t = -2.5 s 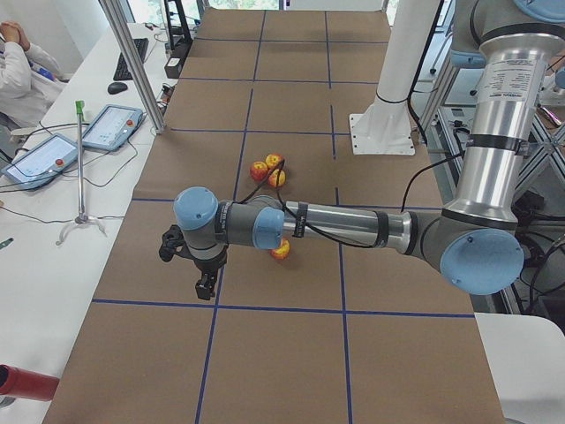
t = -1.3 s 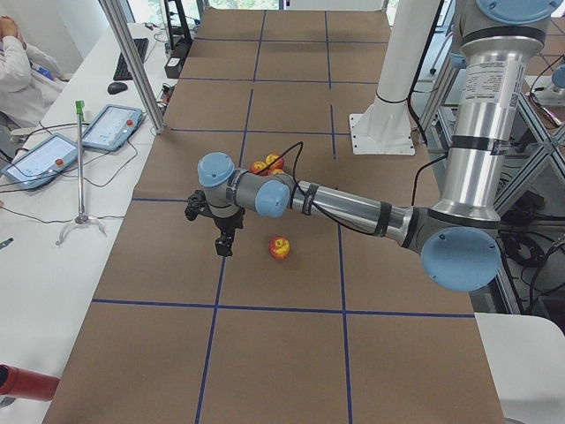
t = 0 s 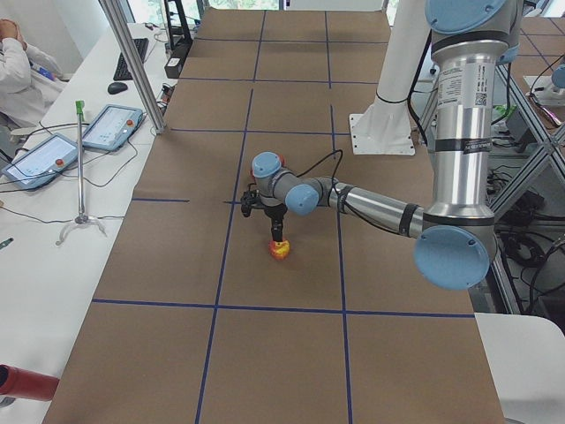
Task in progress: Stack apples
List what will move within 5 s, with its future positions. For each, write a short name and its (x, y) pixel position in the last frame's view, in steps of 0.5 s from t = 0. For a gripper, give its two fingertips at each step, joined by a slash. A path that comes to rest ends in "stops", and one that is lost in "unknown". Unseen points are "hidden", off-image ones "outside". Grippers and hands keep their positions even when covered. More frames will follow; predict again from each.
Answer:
red-yellow apple: (279, 248) (279, 248) (279, 248) (279, 248) (279, 248) (278, 245) (271, 228) (264, 212) (259, 176) (267, 161) (272, 158)
robot's left gripper: (279, 241)/(281, 220) (284, 248)/(285, 227) (284, 253)/(286, 232) (283, 257)/(285, 235) (282, 259)/(284, 237) (278, 255)/(280, 235) (275, 251)/(277, 235) (262, 223)/(265, 208) (254, 183)/(256, 169) (266, 167)/(266, 153) (273, 166)/(273, 153)

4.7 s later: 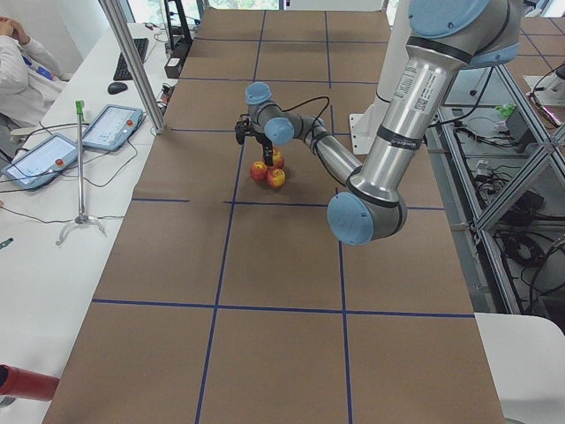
robot's left gripper: (270, 166)/(270, 152) (273, 167)/(273, 153) (273, 167)/(273, 154) (272, 166)/(272, 153) (270, 168)/(270, 155) (269, 169)/(269, 154) (260, 161)/(259, 143) (238, 181)/(242, 160) (220, 241)/(229, 217) (223, 288)/(232, 258) (232, 301)/(239, 269)

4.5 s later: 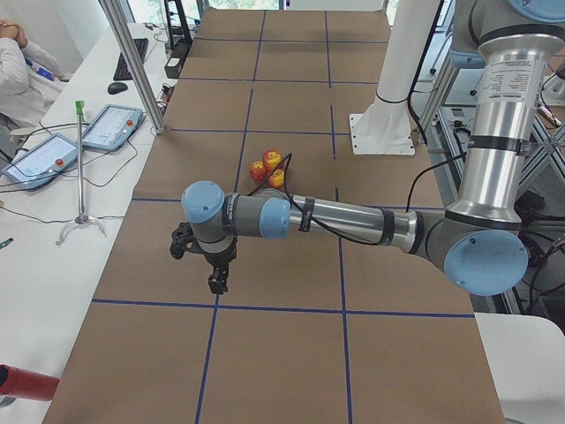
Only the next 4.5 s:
robot's left gripper: (224, 289)/(233, 260) (232, 301)/(239, 270) (235, 303)/(242, 272) (230, 298)/(237, 267) (228, 295)/(236, 264) (226, 294)/(235, 263) (222, 290)/(231, 260) stops

